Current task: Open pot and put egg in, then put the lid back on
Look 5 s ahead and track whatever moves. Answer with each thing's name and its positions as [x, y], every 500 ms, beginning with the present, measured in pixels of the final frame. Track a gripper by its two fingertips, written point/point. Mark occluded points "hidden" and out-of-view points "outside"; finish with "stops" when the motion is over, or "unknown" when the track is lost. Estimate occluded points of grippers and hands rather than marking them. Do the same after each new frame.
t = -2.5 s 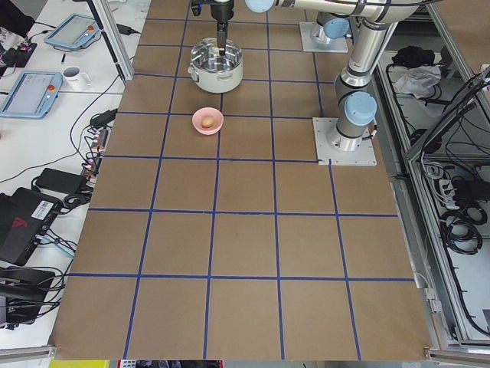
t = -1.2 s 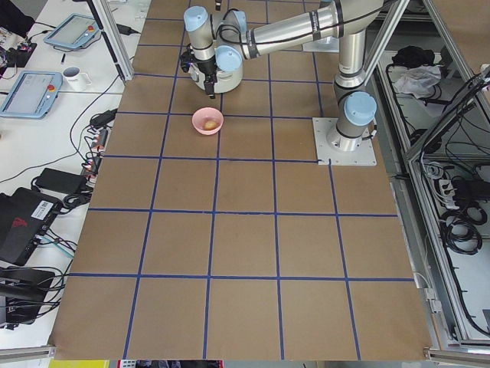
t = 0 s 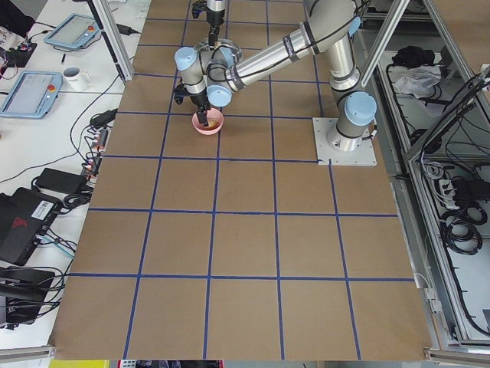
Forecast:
brown egg: [211, 124] [211, 124] [211, 124] [211, 122] [209, 118] [213, 92] [217, 65] [219, 55] [219, 61] [218, 67] [220, 68]
glass pot lid: [217, 54] [217, 45] [217, 36] [217, 21] [217, 0] hidden hidden hidden hidden hidden hidden
left gripper: [212, 48]/[212, 42] [212, 40]/[212, 35] [213, 32]/[213, 28] [213, 28]/[213, 25] outside outside outside outside outside outside outside
right gripper: [204, 127]/[204, 121] [206, 128]/[206, 122] [207, 129]/[207, 123] [207, 127]/[207, 121] [207, 123]/[207, 117] [212, 96]/[212, 90] [217, 69]/[217, 63] [221, 54]/[221, 49] [226, 52]/[226, 47] [231, 51]/[231, 44] [233, 56]/[233, 50]

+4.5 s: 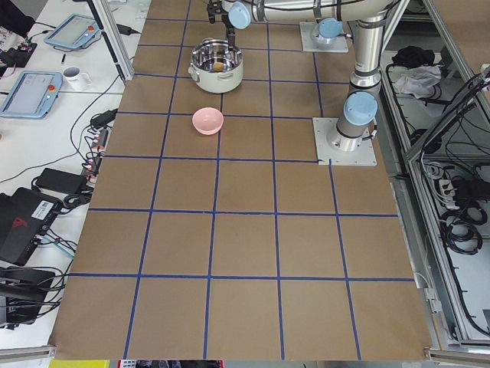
glass pot lid: hidden hidden [219, 14] [217, 29] [215, 43] [215, 52] stops
left gripper: outside outside [214, 10]/[214, 7] [212, 24]/[212, 20] [210, 38]/[211, 34] [210, 47]/[211, 43] [211, 49]/[212, 45] [212, 50]/[213, 46] [213, 50]/[213, 45] [212, 40]/[212, 34] [211, 25]/[212, 20]

